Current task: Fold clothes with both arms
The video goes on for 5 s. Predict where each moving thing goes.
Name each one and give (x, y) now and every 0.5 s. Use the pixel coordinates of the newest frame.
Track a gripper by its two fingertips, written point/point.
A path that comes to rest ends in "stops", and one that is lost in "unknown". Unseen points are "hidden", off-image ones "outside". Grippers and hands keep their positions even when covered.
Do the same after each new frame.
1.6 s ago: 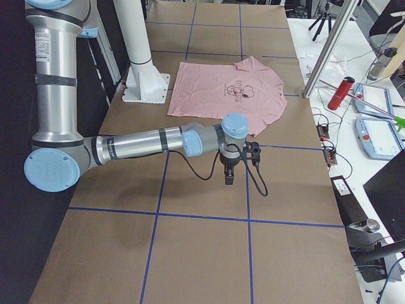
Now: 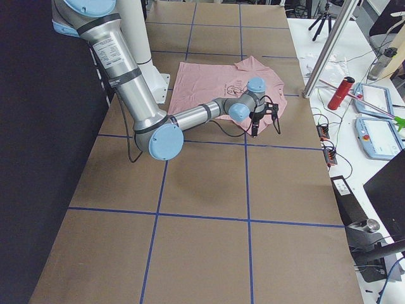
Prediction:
robot's left gripper: outside outside outside outside outside outside outside outside (238, 5)/(235, 7) (247, 25)/(246, 29) (250, 42)/(250, 46)
robot's right gripper: (257, 123)/(255, 135) (257, 127)/(255, 137) (255, 131)/(254, 139) (254, 135)/(254, 136) (255, 125)/(255, 126) (255, 110)/(255, 110) (260, 104)/(259, 108) (263, 95)/(260, 106) (262, 92)/(259, 105) (258, 95)/(254, 110) (254, 100)/(250, 115)

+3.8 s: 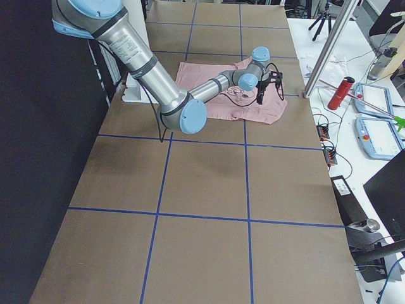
robot's left gripper: outside/(232, 1) (245, 19)/(243, 22) (250, 36)/(250, 41) (249, 47)/(249, 51) (252, 50)/(252, 54) (251, 53)/(251, 57) (251, 55)/(251, 59) (251, 58)/(251, 58) (253, 57)/(253, 57) (253, 68)/(253, 68) (257, 72)/(257, 72)
robot's right gripper: (263, 92)/(260, 104) (259, 95)/(256, 109) (255, 98)/(251, 113) (252, 102)/(248, 117) stops

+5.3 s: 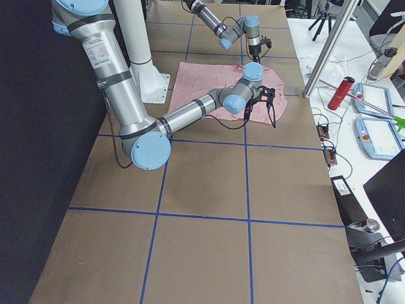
robot's left gripper: (258, 72)/(258, 72) (258, 71)/(259, 73) (255, 65)/(256, 68) (245, 57)/(245, 59) (231, 46)/(232, 48) (228, 44)/(230, 47) stops
robot's right gripper: (251, 103)/(248, 118) (252, 102)/(248, 117) (250, 98)/(246, 112) (233, 96)/(226, 110) (206, 96)/(197, 108) (180, 99)/(171, 109) (173, 105)/(163, 113) (172, 109)/(164, 115) (172, 110)/(165, 116) (171, 112)/(166, 116) (172, 112)/(172, 113)

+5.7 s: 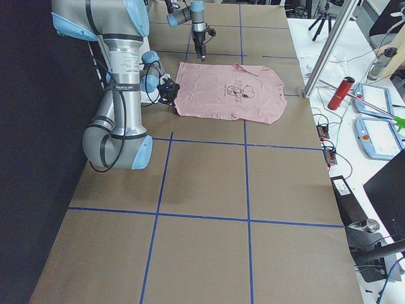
robot's left gripper: (200, 60)/(203, 62) (186, 65)/(190, 69) (183, 64)/(187, 69) (183, 62)/(186, 67) (183, 61)/(186, 66) (182, 60)/(186, 65) (182, 61)/(185, 65) (182, 62)/(185, 66) (183, 63)/(184, 65) (183, 63)/(183, 64) (177, 58)/(177, 58)

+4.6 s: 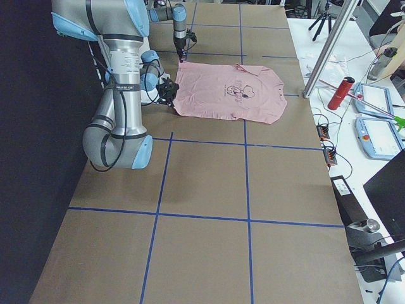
pink T-shirt: (228, 92) (228, 91) (227, 90) (233, 90) (240, 91) (246, 91) (249, 91) stops
robot's left gripper: (182, 63)/(182, 63) (176, 57)/(176, 57) (181, 52)/(181, 52) (203, 53)/(203, 53) (234, 55)/(234, 55) (253, 56)/(254, 57) (259, 58)/(259, 59) (260, 61)/(260, 62) stops
robot's right gripper: (173, 107)/(173, 107) (170, 101)/(170, 102) (176, 97)/(176, 97) (202, 96)/(202, 96) (240, 105)/(240, 105) (260, 114)/(260, 114) (265, 115)/(265, 116) (266, 116)/(266, 116) (270, 111)/(267, 115) (265, 103)/(258, 111) (239, 106)/(231, 115)

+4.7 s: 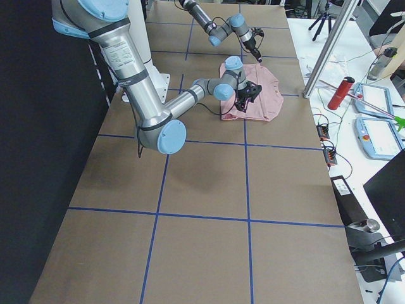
pink T-shirt: (250, 92) (250, 92) (250, 92) (250, 92) (250, 92) (239, 96) (223, 102) (210, 104) (198, 106) (194, 107) (194, 107)
robot's left gripper: (259, 61)/(261, 63) (259, 61)/(261, 62) (259, 61)/(261, 62) (259, 61)/(261, 62) (259, 61)/(261, 62) (259, 61)/(261, 62) (259, 60)/(261, 61) (250, 58)/(252, 58) (224, 62)/(227, 62) (204, 70)/(207, 71) (202, 72)/(205, 74)
robot's right gripper: (252, 103)/(246, 112) (235, 107)/(227, 116) (232, 109)/(223, 118) (228, 112)/(220, 120) (225, 116)/(224, 118) (218, 114)/(217, 115) (185, 104)/(185, 104) (153, 98)/(152, 99) (191, 93)/(182, 104) (217, 97)/(210, 111) (218, 99)/(212, 112)

